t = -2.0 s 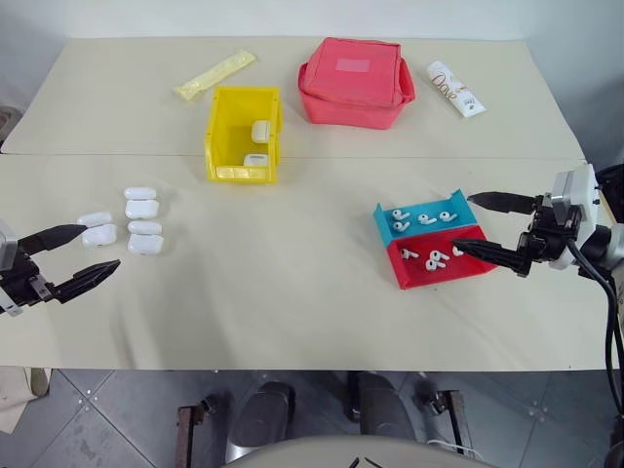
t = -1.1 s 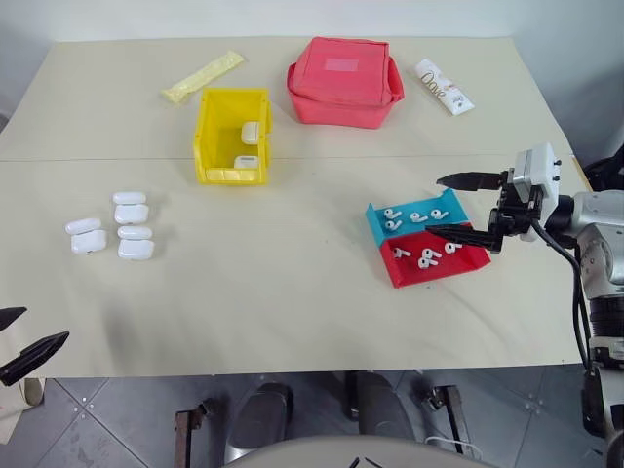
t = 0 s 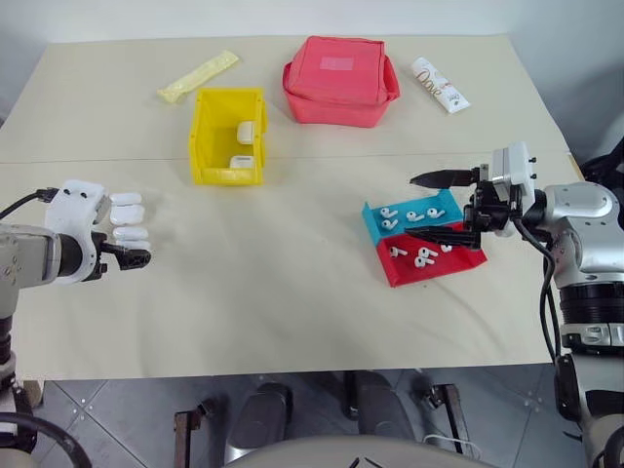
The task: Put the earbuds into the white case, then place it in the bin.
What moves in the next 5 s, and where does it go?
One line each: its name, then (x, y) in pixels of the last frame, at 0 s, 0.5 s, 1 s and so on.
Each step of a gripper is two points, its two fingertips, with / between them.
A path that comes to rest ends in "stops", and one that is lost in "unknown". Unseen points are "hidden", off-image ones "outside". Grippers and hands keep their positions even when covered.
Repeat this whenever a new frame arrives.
white earbud charging case: (132, 244) (136, 242) (142, 240) (200, 206) (272, 199) (335, 254) (358, 257) (353, 261) (348, 265) (343, 264) (339, 264)
white earbud: (449, 247) hidden hidden hidden hidden (460, 250) stops
white earbud: (414, 216) (417, 217) (421, 218) stops
left gripper: (137, 251)/(150, 257) (143, 241)/(158, 251) (148, 232)/(166, 247) (197, 198)/(222, 222) (264, 186)/(291, 223) (336, 236)/(347, 279) (360, 237)/(369, 283) (356, 241)/(364, 286) (353, 245)/(359, 290) (349, 244)/(354, 289) (345, 245)/(351, 289)
right gripper: (409, 181)/(404, 230) (409, 185)/(404, 234) (410, 187)/(404, 236) (429, 188)/(418, 237) (452, 194)/(429, 241) (500, 246)/(471, 286) (500, 248)/(484, 277) (483, 246)/(469, 265) (465, 244)/(455, 253) stops

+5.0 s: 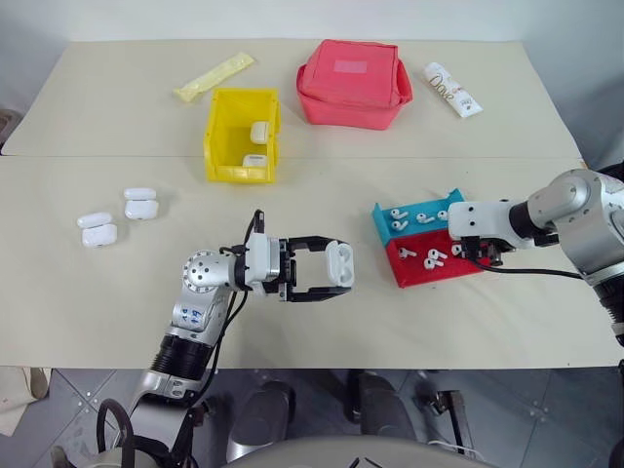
white earbud charging case: (339, 264) (339, 263) (348, 258) (359, 239) (365, 231) (363, 233) (360, 226) (347, 219) (332, 217) (320, 222) (320, 228)
white earbud: (458, 250) (459, 250) (448, 224) (399, 214) (372, 210) (371, 217) (367, 214) (353, 209) (338, 208) (325, 212) (324, 216)
left gripper: (345, 245)/(351, 289) (343, 243)/(352, 287) (352, 239)/(361, 283) (360, 220)/(371, 266) (364, 214)/(375, 262) (363, 217)/(374, 264) (360, 208)/(372, 255) (346, 203)/(360, 246) (330, 203)/(345, 244) (318, 208)/(335, 246) (317, 214)/(335, 253)
right gripper: (463, 246)/(458, 255) (462, 247)/(458, 254) (444, 217)/(440, 230) (395, 206)/(390, 220) (371, 202)/(364, 216) (375, 209)/(366, 231) (385, 206)/(370, 247) (474, 237)/(445, 278) (504, 237)/(476, 271) (476, 204)/(454, 233) (449, 195)/(436, 216)

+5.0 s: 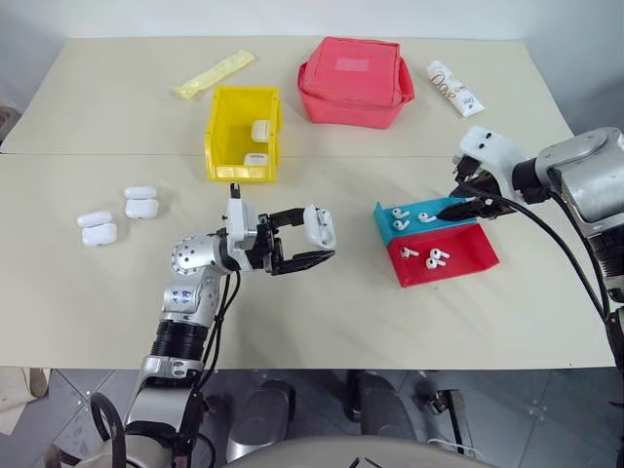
white earbud charging case: (320, 228) (327, 228) (326, 230) (323, 230) (322, 227) (336, 215) (349, 203) (345, 206) (343, 214) (339, 216) (339, 218)
white earbud: (324, 216) (331, 216) (329, 219) (326, 219) (327, 216) (342, 205) (357, 193) (353, 197) (350, 204) stops
white earbud: (426, 217) (419, 215) (418, 215) (418, 215) (412, 213) (385, 208) (358, 203) (353, 212) (350, 219) (345, 219) (345, 223)
left gripper: (317, 214)/(335, 253) (324, 214)/(342, 254) (323, 216)/(341, 255) (320, 216)/(339, 254) (320, 213)/(340, 252) (333, 201)/(351, 242) (347, 189)/(363, 232) (344, 193)/(359, 235) (342, 201)/(357, 242) (338, 204)/(353, 243) (338, 206)/(353, 245)
right gripper: (449, 195)/(436, 216) (433, 197)/(421, 214) (421, 206)/(410, 221) (419, 208)/(412, 220) (412, 207)/(407, 218) (387, 202)/(378, 214) (362, 198)/(349, 211) (357, 207)/(345, 220) (354, 215)/(342, 227) stops

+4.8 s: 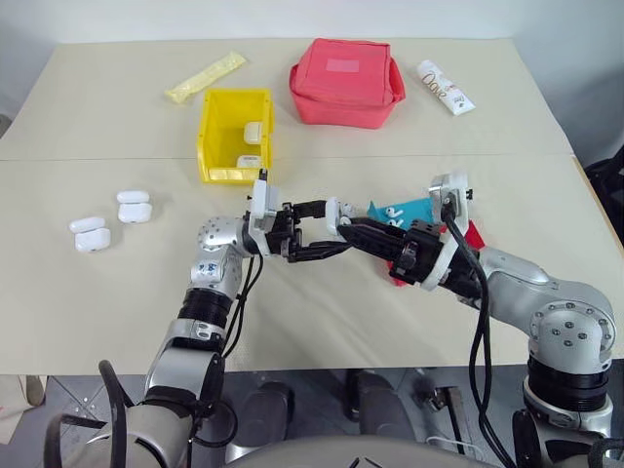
white earbud: (347, 210) (347, 201) (349, 200) (350, 200) (350, 199) (349, 199) (351, 203) (353, 205) (354, 206) (334, 248) (282, 277)
white earbud: (344, 221) (345, 226) (347, 226) (348, 225) (347, 226) (346, 227) (347, 232) (349, 234) (350, 234) (350, 234) (340, 230)
right gripper: (349, 218)/(336, 228) (354, 209)/(342, 221) (359, 209)/(347, 224) (367, 206)/(354, 220) (368, 203)/(355, 217) (370, 201)/(356, 214) (381, 179)/(367, 193) (381, 170)/(366, 184) (368, 178)/(354, 194) (364, 180)/(350, 196) (391, 190)/(375, 205)

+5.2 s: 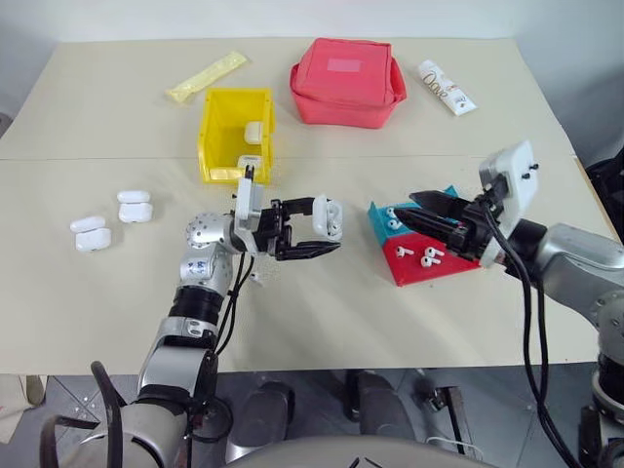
white earbud charging case: (328, 218) (322, 223) (316, 228) (313, 233) (307, 242) (304, 249) (303, 253) stops
white earbud: (333, 228) (328, 233) (322, 238) (319, 243) (314, 252) (311, 259) (310, 262) stops
left gripper: (327, 205)/(341, 245) (321, 209)/(336, 249) (315, 213)/(330, 254) (312, 217)/(327, 258) (306, 226)/(323, 266) (302, 233)/(320, 273) (301, 237)/(319, 277) stops
right gripper: (409, 196)/(393, 211) (444, 221)/(427, 239) (478, 247)/(460, 267) (484, 255)/(467, 277) (451, 248)/(439, 275) (437, 250)/(427, 277) (434, 254)/(426, 277) (435, 254)/(428, 273) (437, 258)/(429, 275) stops

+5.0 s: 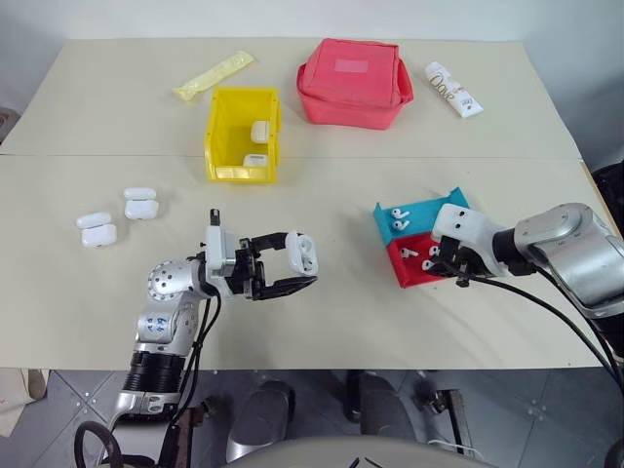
white earbud charging case: (301, 254) (326, 260) (350, 247) (355, 239) (356, 243) (359, 250) (363, 254) (355, 250) (350, 247) stops
white earbud: (308, 264) (331, 271) (354, 259) (359, 252) (360, 256) (363, 262) (366, 267) (360, 263) (356, 258) stops
white earbud: (429, 265) (414, 234) (379, 214) (362, 219) (363, 226) (368, 231) (371, 237) (361, 237) (352, 234) stops
left gripper: (299, 239)/(318, 278) (326, 242)/(339, 287) (350, 228)/(360, 276) (355, 222)/(366, 270) (357, 225)/(366, 273) (360, 231)/(368, 280) (364, 235)/(371, 284) (357, 232)/(365, 279) (352, 228)/(363, 274) stops
right gripper: (432, 259)/(427, 271) (416, 228)/(408, 243) (382, 207)/(369, 223) (366, 211)/(352, 228) (367, 217)/(354, 233) (371, 222)/(358, 239) (374, 228)/(362, 245) (365, 228)/(353, 246) (355, 225)/(344, 244) (357, 224)/(346, 242) (359, 222)/(348, 239)

